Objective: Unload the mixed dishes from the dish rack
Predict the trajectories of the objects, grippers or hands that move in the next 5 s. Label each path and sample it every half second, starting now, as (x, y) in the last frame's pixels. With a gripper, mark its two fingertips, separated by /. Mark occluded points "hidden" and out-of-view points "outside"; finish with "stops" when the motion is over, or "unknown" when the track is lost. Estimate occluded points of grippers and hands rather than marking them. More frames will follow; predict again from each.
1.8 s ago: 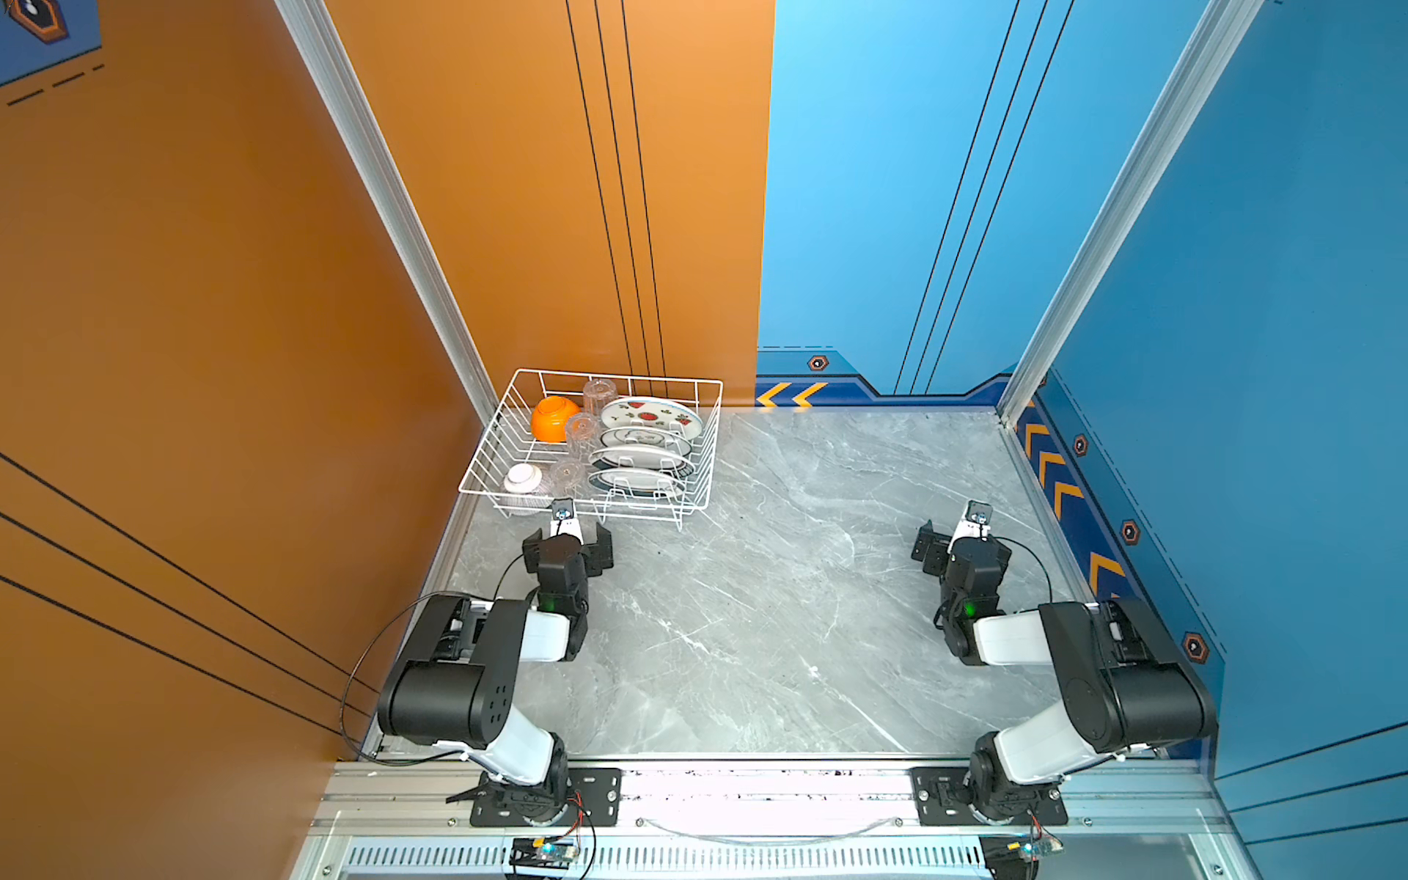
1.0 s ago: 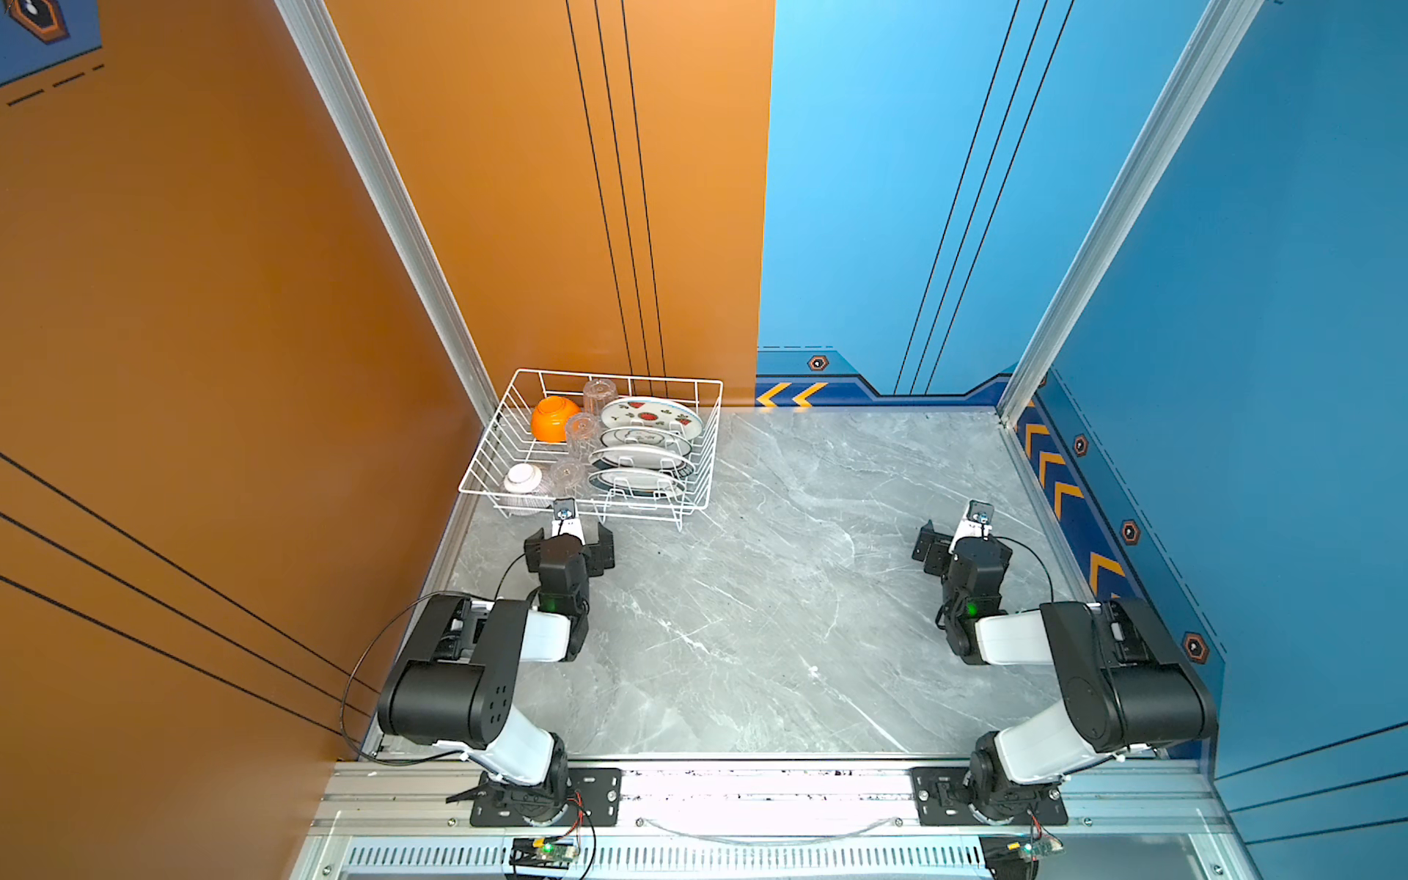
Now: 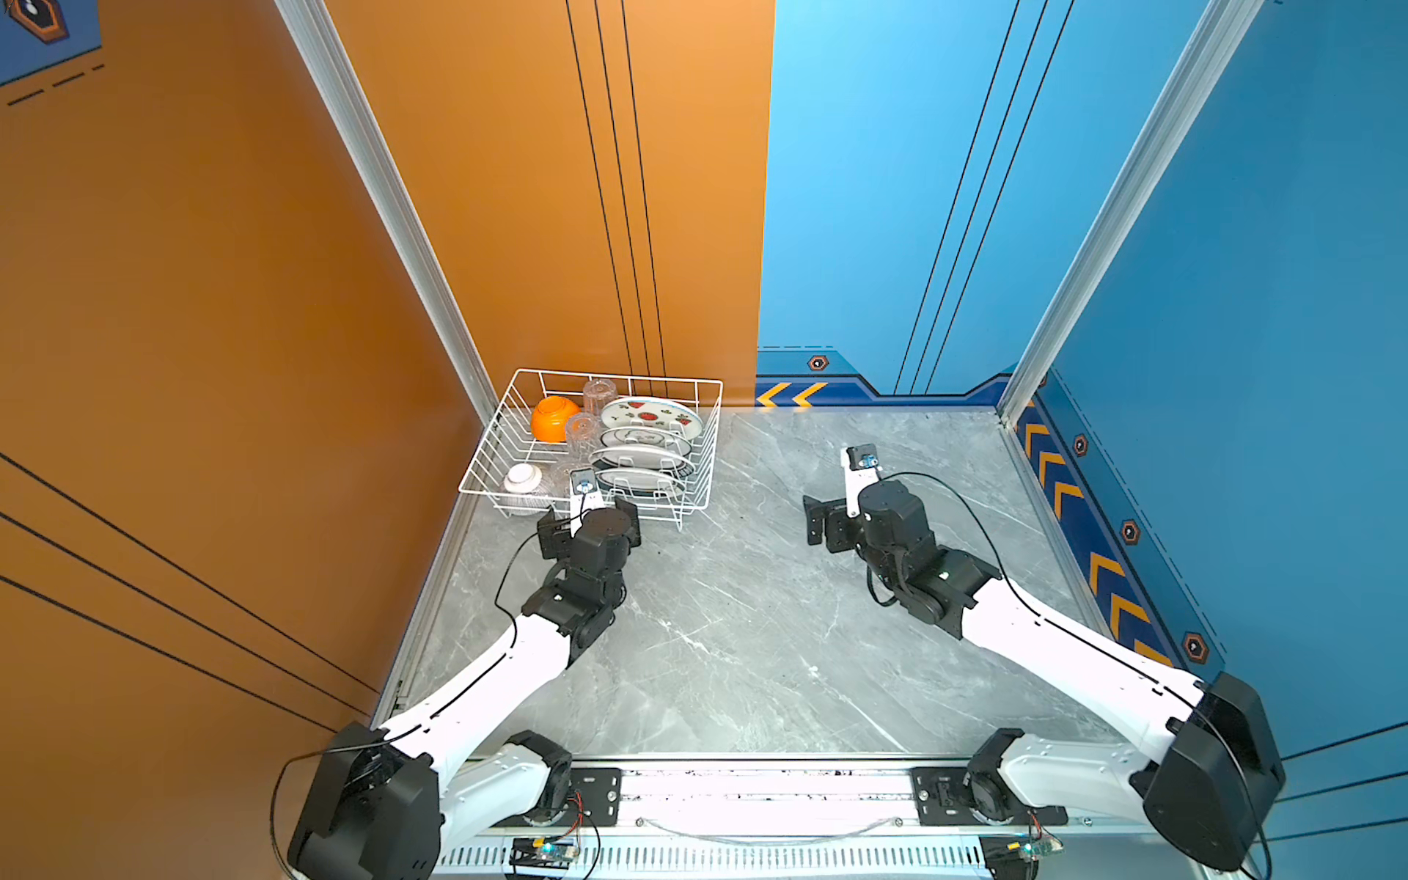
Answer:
white wire dish rack: (598, 447) (598, 447) (598, 447) (598, 447) (600, 447) (628, 455) (688, 476) (735, 508) (773, 533) stops
white plate with green rim: (634, 480) (634, 480) (634, 480) (634, 480) (638, 478) (671, 488) (725, 517) (771, 554) (817, 584) (827, 592) (827, 592)
white plate with green and red rim: (640, 460) (640, 460) (640, 460) (640, 460) (643, 458) (674, 466) (731, 493) (778, 530) (823, 559) (832, 568) (832, 568)
white plate with red pattern: (651, 418) (651, 418) (651, 418) (651, 418) (653, 417) (680, 425) (741, 449) (793, 484) (832, 509) stops
orange bowl: (554, 418) (554, 418) (554, 418) (554, 418) (554, 419) (576, 429) (633, 443) (680, 464) (711, 486) stops
small white bowl: (524, 477) (524, 477) (524, 477) (524, 477) (527, 482) (556, 494) (608, 512) (647, 535) (685, 566) stops
robot's left gripper: (555, 511)/(616, 501) (569, 561)/(630, 550) (555, 584)/(617, 570) (548, 585)/(610, 569) (542, 587)/(605, 570) (542, 587)/(604, 571) (547, 586)/(610, 571) (572, 573)/(636, 565) (594, 570)/(657, 569) (598, 569)/(662, 570) (616, 569)/(678, 573)
robot's right gripper: (806, 499)/(864, 489) (719, 510)/(766, 501) (686, 483)/(718, 480) (696, 491)/(718, 489) (711, 482)/(716, 482) (739, 486)/(744, 487) (805, 526)/(810, 526) (851, 576)/(857, 577) (903, 605)/(909, 607) (904, 612)/(933, 615) (864, 625)/(887, 618)

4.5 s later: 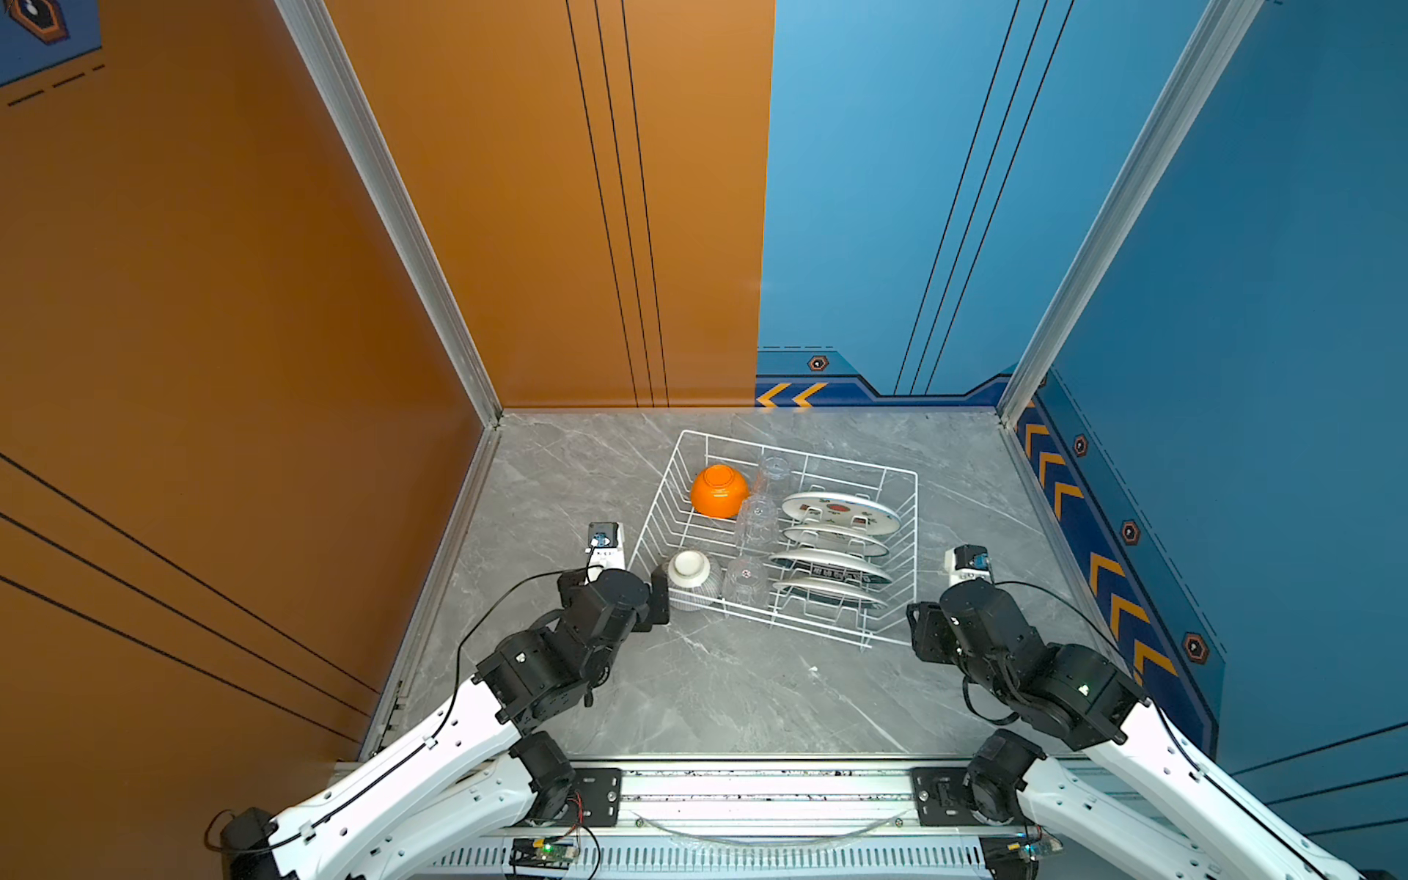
white plate with green rim: (827, 592) (827, 592) (827, 592) (827, 592) (827, 592) (825, 588) (821, 576) (809, 555) (797, 530) (803, 500) (801, 491)
robot's left gripper: (597, 569)/(661, 570) (615, 569)/(677, 573) (624, 568)/(685, 574) (620, 571)/(681, 577) (618, 576)/(678, 581) (618, 578)/(678, 583) (618, 578)/(678, 583) (629, 569)/(689, 576) (649, 554)/(709, 563) (690, 535)/(747, 546) (711, 510)/(750, 514)
robot's right gripper: (907, 611)/(935, 614) (866, 627)/(890, 620) (846, 600)/(863, 590) (840, 601)/(856, 590) (835, 592)/(849, 581) (842, 585)/(850, 578) (854, 572)/(859, 568) (842, 545)/(845, 543) (833, 526)/(836, 524) (842, 501)/(845, 501) (843, 498)/(846, 497)

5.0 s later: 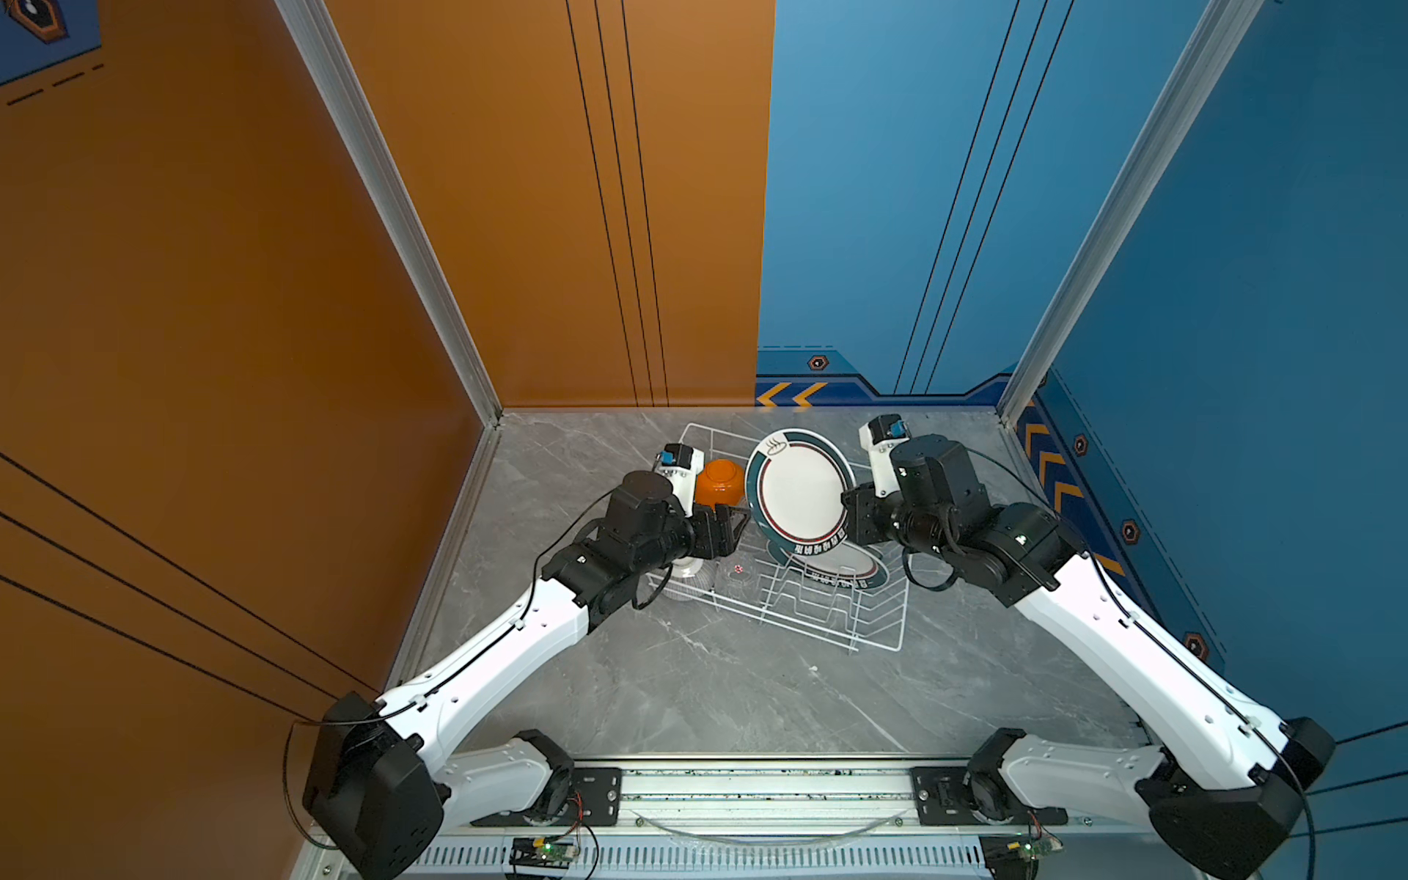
white plate with green rim: (801, 491) (783, 488) (779, 488) (774, 485) (769, 481) (772, 483) (779, 488) (784, 487) (783, 486) (705, 446) (612, 451)
robot's left gripper: (711, 510)/(750, 514) (731, 503)/(752, 504) (717, 499)/(744, 501) (725, 486)/(738, 486) (715, 483)/(721, 482) (717, 485)/(722, 485) (727, 485)/(730, 484) (732, 481)/(735, 481) (730, 480)/(732, 480) (686, 462)/(688, 461) (547, 458)/(549, 456)
robot's right gripper: (843, 498)/(846, 497) (828, 496)/(831, 495) (828, 493)/(830, 493) (819, 493)/(821, 493) (811, 489)/(813, 489) (805, 490)/(813, 491) (789, 492)/(817, 496) (786, 490)/(823, 495) (789, 486)/(830, 492) (798, 480)/(838, 487) (819, 514)/(858, 518)

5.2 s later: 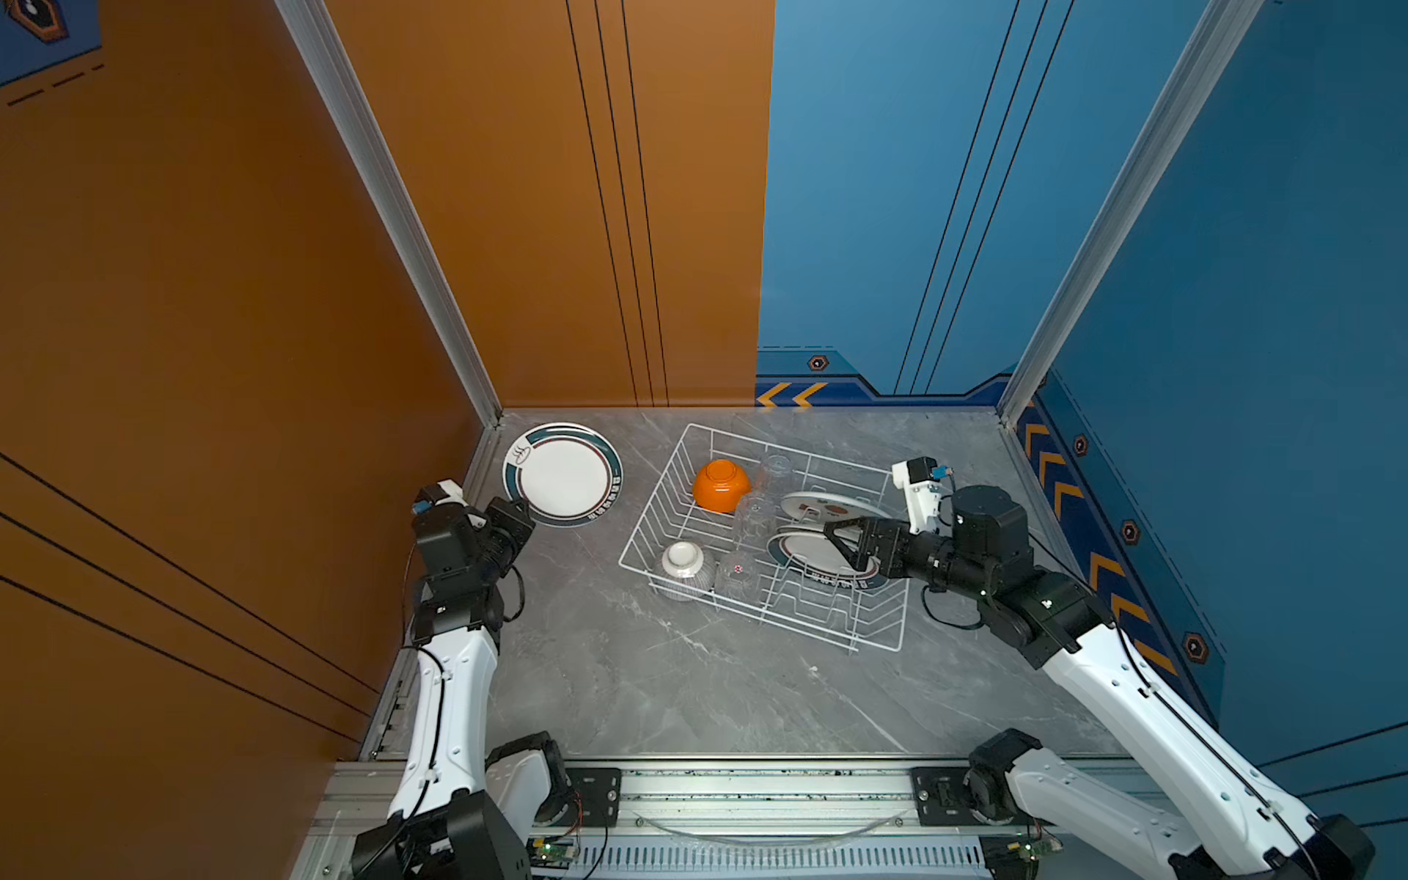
white plate with green rim: (563, 473) (565, 532) (572, 557) (574, 571) stops
robot's left gripper: (523, 502)/(525, 499) (528, 560)/(530, 557) (536, 586)/(537, 583) (538, 599)/(540, 594) (527, 618)/(550, 571) (550, 606)/(577, 567) (585, 575)/(616, 549) (616, 561)/(655, 547) (636, 563)/(681, 554) stops
robot's right gripper: (826, 528)/(865, 531) (825, 554)/(868, 556) (817, 568)/(861, 569) (809, 576)/(855, 576) (813, 570)/(863, 572) (832, 556)/(889, 553) (815, 575)/(870, 554) (823, 574)/(852, 557) (827, 569)/(845, 556) (837, 561)/(845, 553) (847, 556)/(853, 550)

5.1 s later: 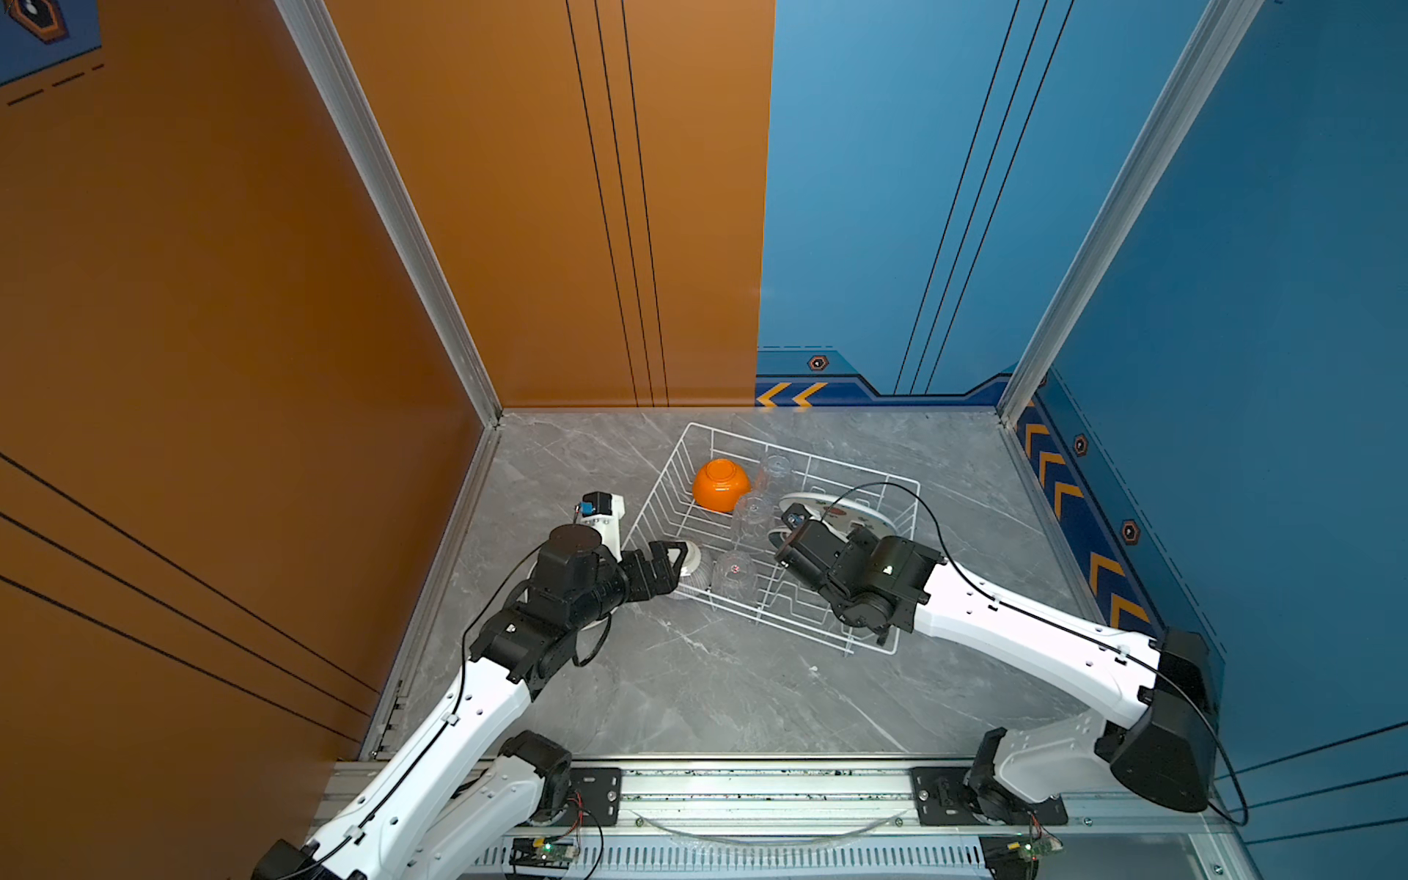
white plate with green and red rim: (827, 557) (819, 533) (814, 508) (805, 493) (799, 486) (795, 485) (793, 484) (797, 481) (801, 479) (803, 483) (779, 490)
robot's left gripper: (637, 555)/(685, 548) (645, 556)/(693, 550) (654, 549)/(700, 543) (665, 548)/(711, 541) (675, 543)/(720, 534) (696, 531)/(737, 523) (713, 519)/(750, 511) (735, 509)/(752, 506) (745, 488)/(747, 487) (752, 496)/(755, 495) (737, 508)/(740, 507)
robot's right gripper: (849, 554)/(854, 548) (849, 527)/(852, 524) (857, 512)/(861, 511) (853, 503)/(856, 502) (851, 498)/(854, 497) (852, 497)/(855, 497) (840, 509)/(843, 509) (837, 509)/(840, 510) (844, 498)/(846, 499) (830, 510)/(853, 519) (820, 505)/(865, 519)

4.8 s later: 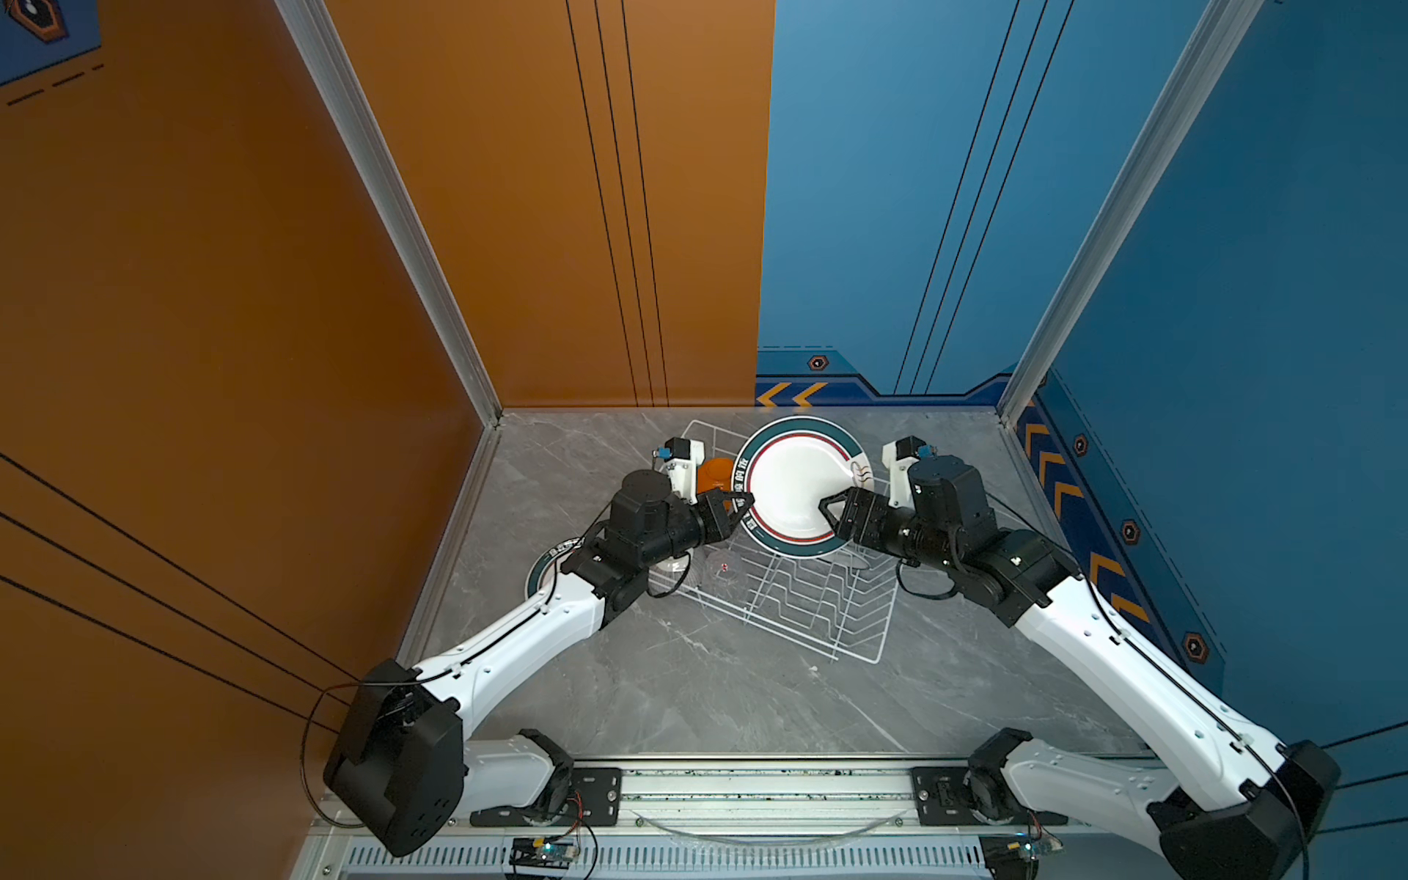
white plate with green and red rim: (803, 486) (744, 495) (625, 500) (557, 528) (554, 566) (565, 582) stops
robot's left gripper: (751, 499)/(753, 498) (694, 507)/(698, 506) (591, 520)/(594, 518) (514, 575)/(517, 572) (523, 611)/(525, 607) (531, 613)/(533, 609) (531, 631)/(560, 583) (540, 602)/(574, 563) (559, 571)/(601, 545) (567, 567)/(610, 544) (591, 551)/(638, 536)
robot's right gripper: (821, 505)/(858, 518) (823, 519)/(870, 528) (834, 534)/(882, 538) (842, 542)/(890, 542) (838, 549)/(888, 549) (833, 554)/(883, 554) (833, 563)/(885, 561) (818, 572)/(868, 558) (811, 547)/(838, 532) (828, 537)/(830, 535) (838, 531)/(839, 530)

